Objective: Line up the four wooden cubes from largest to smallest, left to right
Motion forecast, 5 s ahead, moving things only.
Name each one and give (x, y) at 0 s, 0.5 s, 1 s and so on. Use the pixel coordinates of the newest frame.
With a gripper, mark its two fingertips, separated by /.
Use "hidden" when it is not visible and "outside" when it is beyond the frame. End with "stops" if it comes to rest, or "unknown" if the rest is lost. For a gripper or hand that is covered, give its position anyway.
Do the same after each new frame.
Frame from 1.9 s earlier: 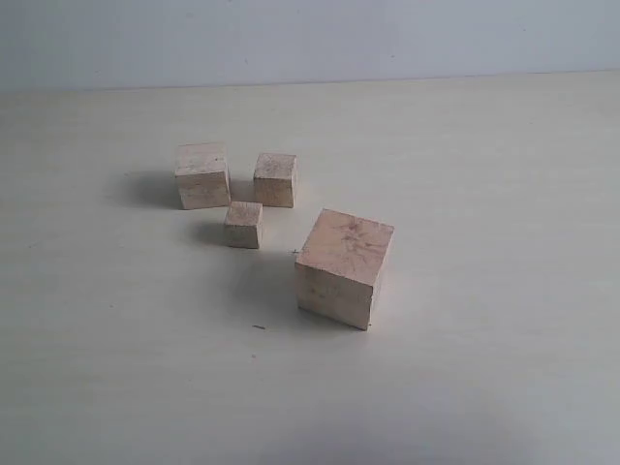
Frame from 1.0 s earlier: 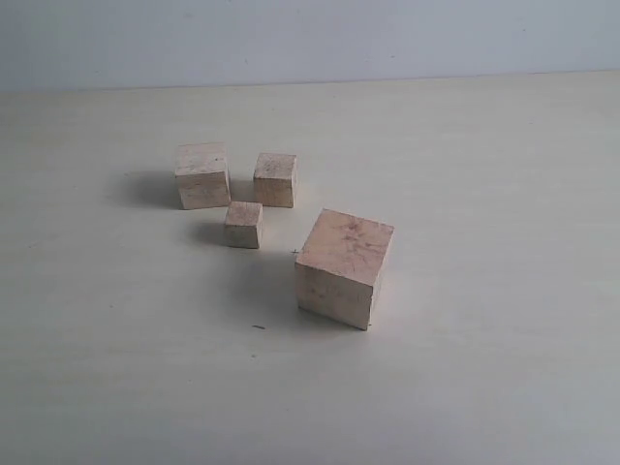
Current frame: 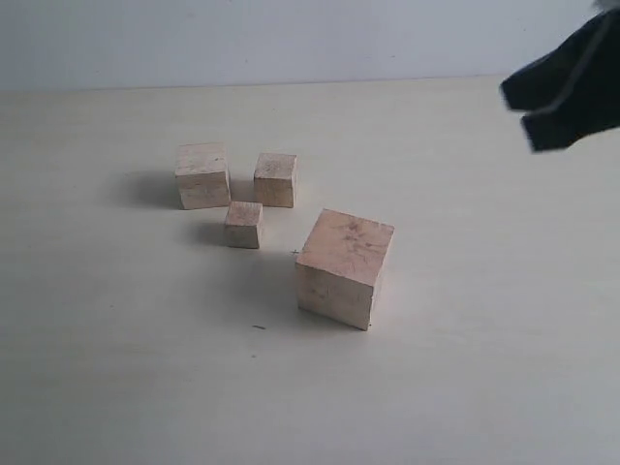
largest wooden cube: (344, 268) (344, 268) (344, 268) (344, 268) (344, 268) (306, 242) (241, 239) (185, 236) (179, 241) (159, 256) (160, 256)
robot's right gripper: (510, 92)/(510, 92) (402, 165)/(402, 165) (352, 219)/(381, 186) (322, 267)/(365, 196) (331, 308)/(371, 240) (296, 268)/(323, 214) (170, 248)/(171, 181) (184, 264)/(189, 202) (175, 271)/(187, 211) (154, 288)/(171, 228) (157, 289)/(174, 228)

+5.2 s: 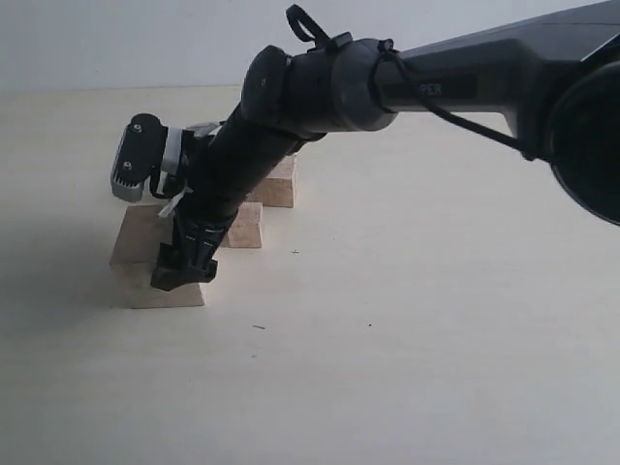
second-largest wooden cube: hidden (202, 175) (202, 175) (202, 175) (206, 163) (210, 147) (214, 132) (240, 79) (272, 228) (250, 251) (231, 264)
robot's right gripper: (157, 289)/(176, 212) (99, 133)/(165, 71) (95, 91)/(166, 64) (162, 98)/(234, 84) (168, 144)/(237, 133) (173, 167)/(231, 160) (175, 126)/(228, 103) (210, 79)/(246, 47) (271, 251)/(263, 206) (251, 273)/(244, 229) (228, 287)/(219, 239)

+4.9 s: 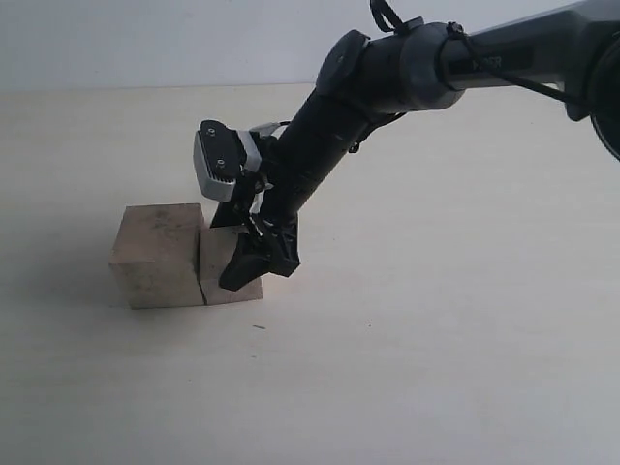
second-smallest wooden cube: hidden hidden (275, 180) (275, 180) (275, 180) (275, 180) (275, 180) (275, 180) (275, 180) (273, 181) (288, 146)
robot's right gripper: (226, 287)/(217, 238) (226, 285)/(224, 231) (294, 225)/(310, 174) (275, 251)/(299, 209) (268, 252)/(295, 212) (281, 173)/(303, 123) (249, 124)/(308, 113) (231, 132)/(293, 142) (245, 140)/(306, 153) (239, 158)/(299, 171) (259, 176)/(303, 183)

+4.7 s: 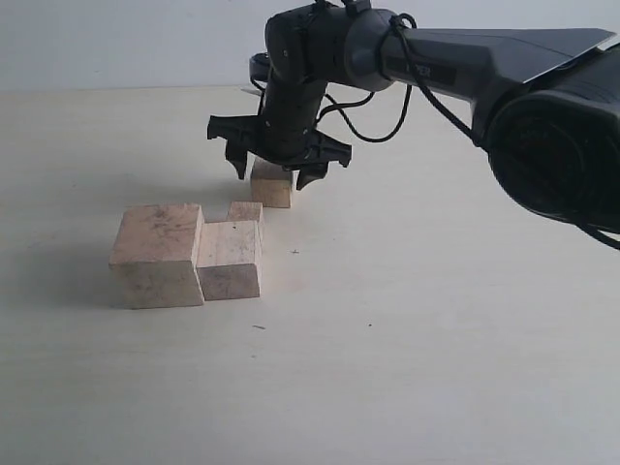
second-smallest wooden cube: (272, 181) (298, 123) (321, 94) (332, 183) (327, 233) (318, 263) (303, 262) (288, 262) stops
robot's right gripper: (244, 171)/(299, 183) (251, 159)/(297, 161) (302, 88)/(340, 62) (331, 198)/(343, 165) (335, 265)/(332, 230) (324, 280)/(321, 245) (298, 282)/(291, 242) (292, 281)/(288, 243) (289, 283)/(288, 241) (306, 240)/(318, 194) (336, 252)/(352, 210)

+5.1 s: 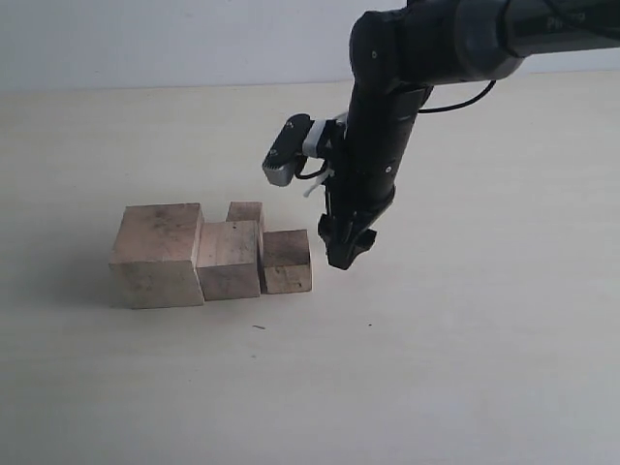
smallest wooden cube: (244, 225) (244, 225) (244, 225) (244, 225) (244, 225) (244, 225) (244, 225) (244, 225) (244, 225) (244, 224) (253, 215)
robot's right gripper: (337, 264)/(353, 223) (310, 262)/(331, 224) (332, 216)/(357, 176) (254, 111)/(310, 108) (194, 127)/(251, 134) (220, 178)/(273, 185) (222, 200)/(275, 208) (219, 197)/(270, 205) (214, 185)/(265, 195) (220, 204)/(270, 213) (225, 207)/(265, 212)

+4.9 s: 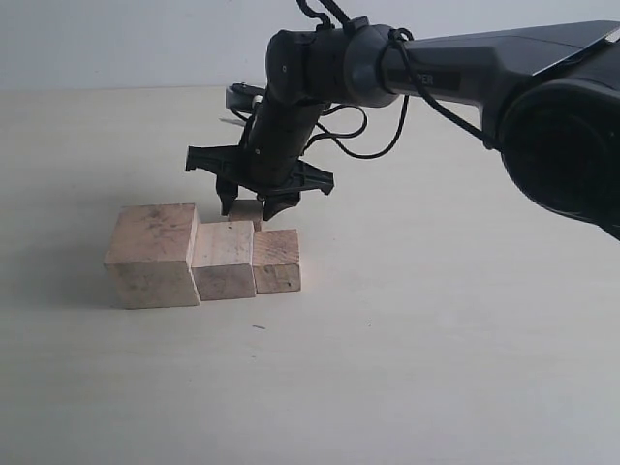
smallest wooden cube: (245, 222) (286, 189) (326, 155) (367, 122) (375, 202) (361, 242) (343, 258) (336, 260) (333, 261) stops
robot's right gripper: (226, 210)/(267, 217) (222, 168)/(260, 167) (274, 135)/(302, 116) (336, 118)/(367, 105) (357, 214)/(375, 192) (341, 262)/(350, 239) (321, 261)/(324, 234) (317, 269)/(321, 243) (309, 261)/(318, 223) (379, 234)/(399, 208) (363, 270)/(385, 248)

